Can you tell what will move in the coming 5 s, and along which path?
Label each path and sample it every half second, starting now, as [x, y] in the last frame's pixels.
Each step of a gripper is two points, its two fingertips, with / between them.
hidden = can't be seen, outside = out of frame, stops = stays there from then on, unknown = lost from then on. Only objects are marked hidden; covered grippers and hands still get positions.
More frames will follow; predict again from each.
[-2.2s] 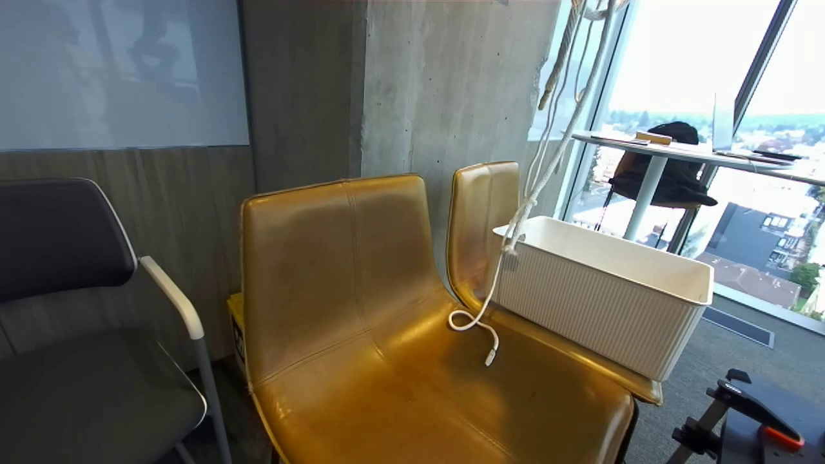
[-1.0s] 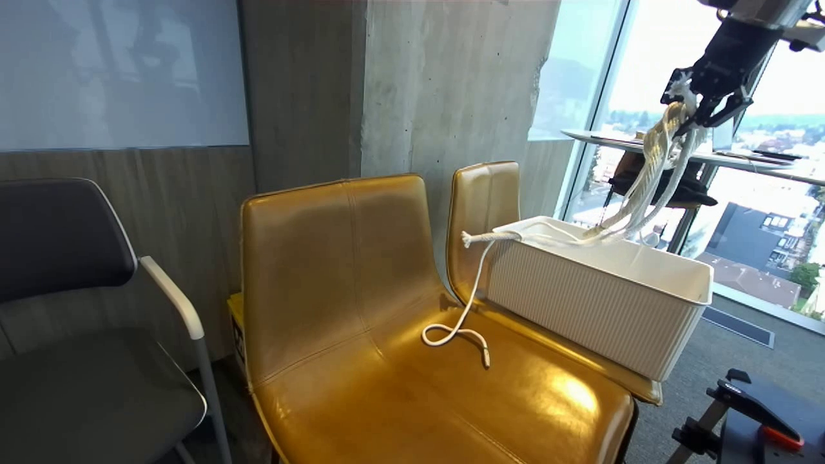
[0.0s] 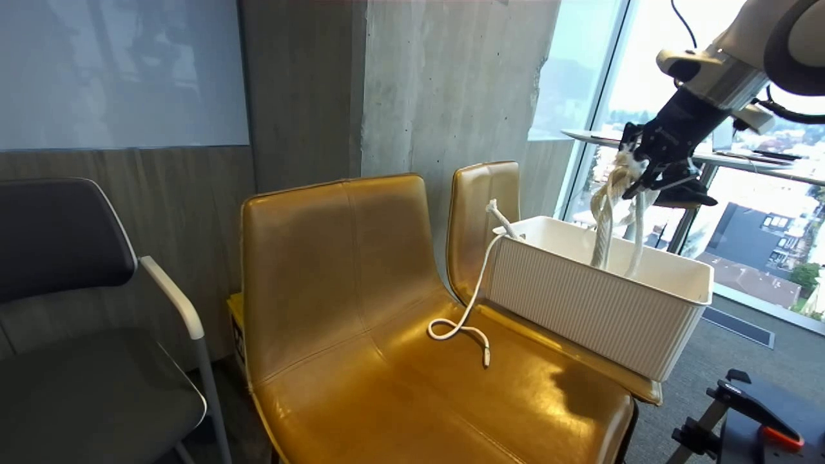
long thin white rope: [492, 275] [474, 288] [470, 291] stops
gripper: [615, 187]/[625, 197] [549, 210]/[577, 232] [500, 202]/[531, 227] [465, 217]/[495, 241] [438, 251]/[471, 274] [447, 275]/[484, 294] [470, 288]/[508, 304] [464, 288]/[501, 305] [457, 291]/[490, 307] [472, 300]/[484, 306] [483, 302]/[485, 303]

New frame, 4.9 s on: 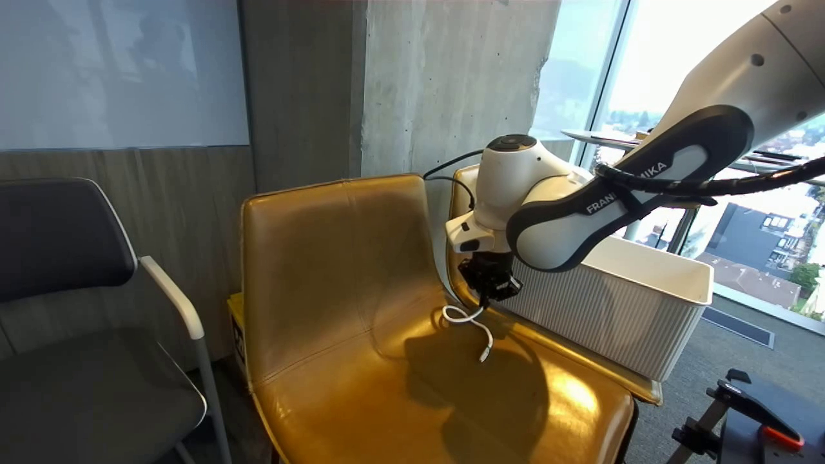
long thin white rope: [477, 300] [462, 267] [512, 238] [601, 226] [690, 213] [704, 196] [658, 202] [582, 219] [541, 238] hidden hidden
gripper: [484, 305]/[485, 305] [465, 254]/[466, 255] [526, 183]/[528, 184] [636, 174]/[638, 174] [748, 152]/[750, 153] [809, 86]/[812, 87] [657, 131]/[659, 132] [575, 178]/[576, 179] [545, 230]/[551, 236] [553, 212]/[567, 228] [551, 244]/[568, 265]

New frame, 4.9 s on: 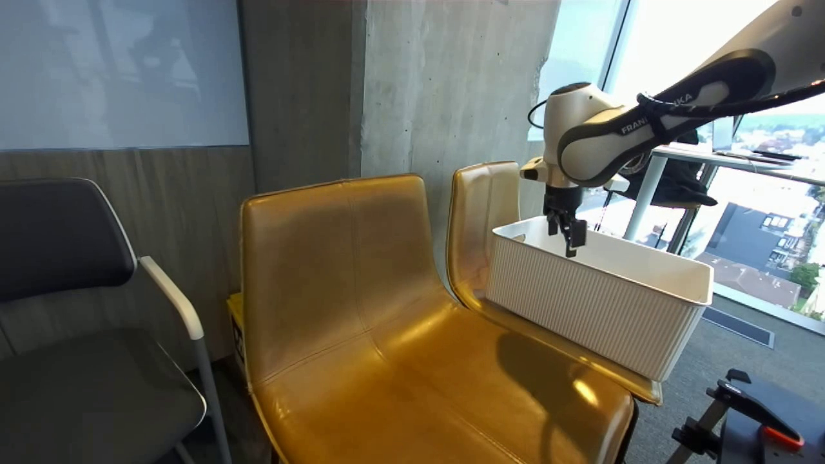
thick white braided rope: hidden hidden hidden hidden hidden [552, 233] [496, 163] [446, 110] [441, 122] [412, 167] [402, 198]
long thin white rope: hidden hidden hidden hidden hidden [574, 253] [527, 216] [504, 203] [514, 248] [522, 296] [525, 295]
white rope with frayed ends: hidden hidden hidden hidden hidden [548, 242] [503, 188] [463, 148] [448, 169] [419, 250] [400, 293]
gripper: [554, 235]/[571, 256] [556, 287]/[578, 312] [586, 302]/[609, 327] [593, 311]/[602, 322] [575, 298]/[575, 299] [545, 245]/[545, 245] [489, 172]/[489, 172] [437, 121]/[437, 121] [436, 133]/[436, 133] [402, 188]/[402, 188] [351, 204]/[351, 204]

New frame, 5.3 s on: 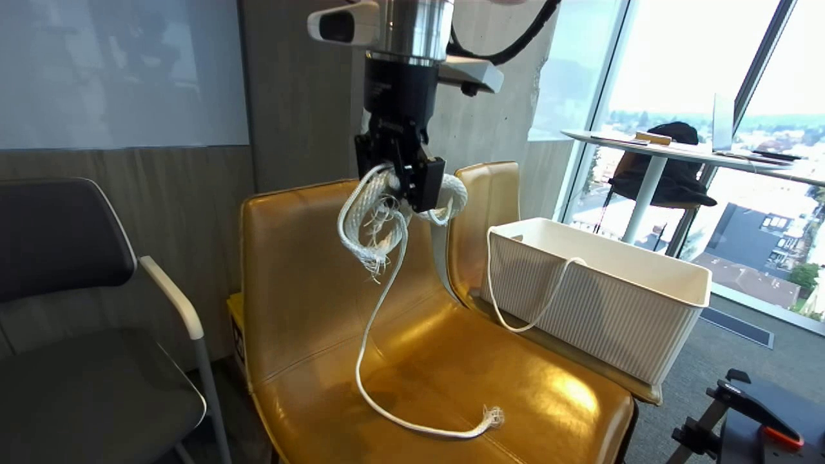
thick white braided rope: [397, 214] [397, 231] [437, 246] [487, 267] [477, 293] [433, 328] [407, 349] stops
white rope with frayed ends: [391, 316] [394, 322] [417, 336] [450, 351] [462, 364] [464, 382] [465, 393] stops
gripper: [392, 218]/[392, 218] [397, 240]/[397, 240] [429, 252]/[429, 252] [502, 264]/[502, 264] [500, 305]/[500, 305] [468, 244]/[482, 262] [433, 202]/[462, 238] [493, 195]/[526, 217] [533, 221]/[570, 238] [597, 253]/[639, 273] [601, 252]/[642, 278]

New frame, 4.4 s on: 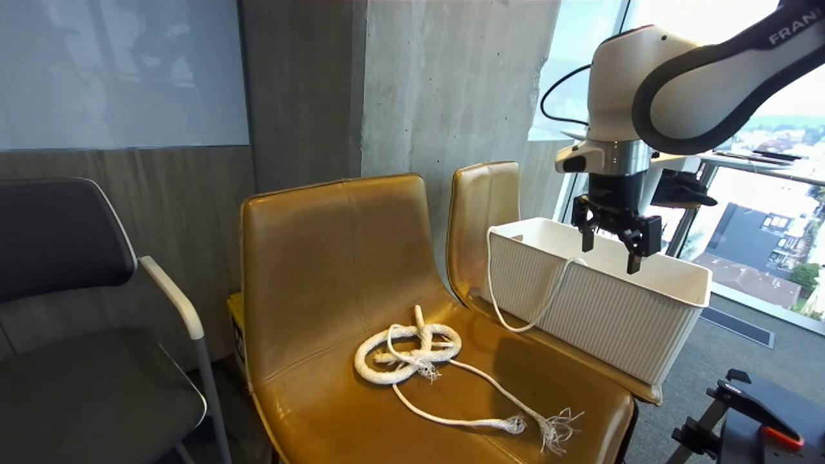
long thin white rope: [526, 294] [526, 294] [526, 294] [526, 293] [525, 284] [524, 274] [523, 250] [517, 198] [483, 169] [392, 203] [284, 293]
gripper: [588, 250]/[630, 270] [604, 253]/[645, 278] [591, 251]/[629, 278] [573, 252]/[607, 279] [556, 257]/[575, 274] [555, 260]/[557, 263] [549, 204]/[550, 205] [528, 109]/[529, 110] [475, 85]/[477, 87] [310, 116]/[313, 118] [112, 228]/[116, 232]

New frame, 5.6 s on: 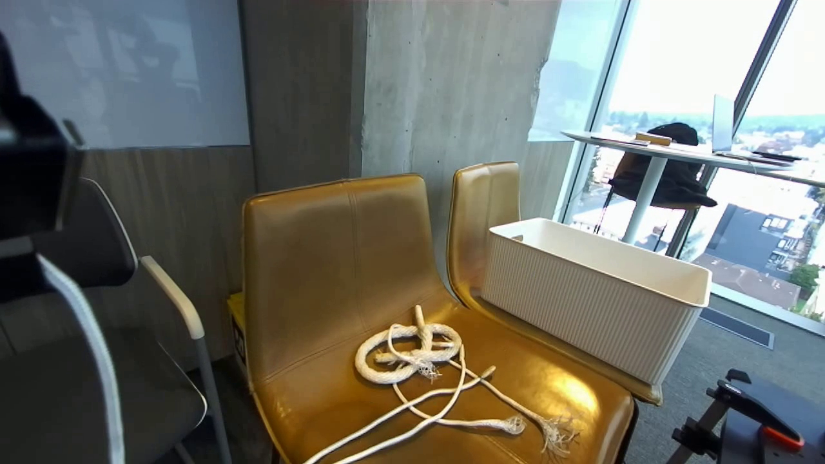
long thin white rope: [232, 419] [246, 365] [352, 335] [370, 338] [388, 342] [400, 355] [408, 372] [412, 380] stops
gripper: [28, 280]/[31, 285] [241, 203]/[243, 205] [406, 156]/[408, 157] [463, 169]/[464, 169] [435, 207]/[436, 208] [433, 253]/[435, 254] [464, 299]/[468, 303] [460, 270]/[485, 299] [508, 243]/[547, 279] [572, 193]/[612, 222] [596, 218]/[636, 243]

